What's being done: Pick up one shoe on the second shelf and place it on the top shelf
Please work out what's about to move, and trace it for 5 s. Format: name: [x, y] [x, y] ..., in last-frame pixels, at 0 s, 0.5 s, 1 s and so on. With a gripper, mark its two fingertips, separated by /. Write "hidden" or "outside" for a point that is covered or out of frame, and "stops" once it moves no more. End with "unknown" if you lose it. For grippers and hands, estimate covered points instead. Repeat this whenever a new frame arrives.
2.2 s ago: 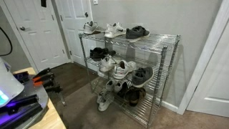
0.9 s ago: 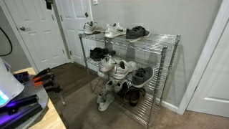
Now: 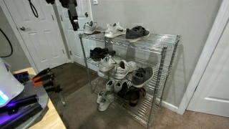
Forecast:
gripper: [77, 28]/[76, 31] [79, 35]/[77, 36] [79, 35]/[77, 36] [79, 35]/[77, 36] [83, 39]/[82, 39] [88, 52]/[88, 49] [94, 57]/[93, 54] [101, 64]/[101, 60] [107, 66]/[109, 61] [112, 69]/[115, 64] [112, 73]/[117, 68]

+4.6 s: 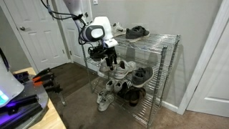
white sneaker with brown sole: [124, 70] [124, 69] [124, 69] [124, 70] [116, 69] [107, 68] [92, 66] [78, 60] [70, 53] [72, 38] [77, 20]
gripper: [112, 70]/[116, 65] [112, 74]/[117, 69] [112, 76]/[115, 73] [113, 75]/[114, 74] [108, 74]/[109, 73] [96, 71]/[96, 71] [85, 65]/[85, 65] [73, 56]/[73, 57] [67, 49]/[67, 50] [70, 36]/[70, 37] [74, 17]/[74, 17]

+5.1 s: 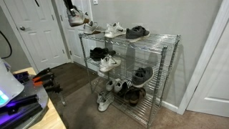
white sneaker with brown sole: [77, 18] [85, 21] [91, 24] [93, 25] [94, 27] [95, 28] stops
gripper: [74, 16]/[74, 16] [80, 21]/[80, 21] [82, 25]/[82, 25] [82, 27]/[83, 27] [84, 28]/[85, 28] [89, 28]/[89, 28] [89, 27]/[92, 27] [86, 24]/[91, 23] [81, 21]/[87, 20] [77, 21]/[83, 20] [78, 21]/[83, 21]

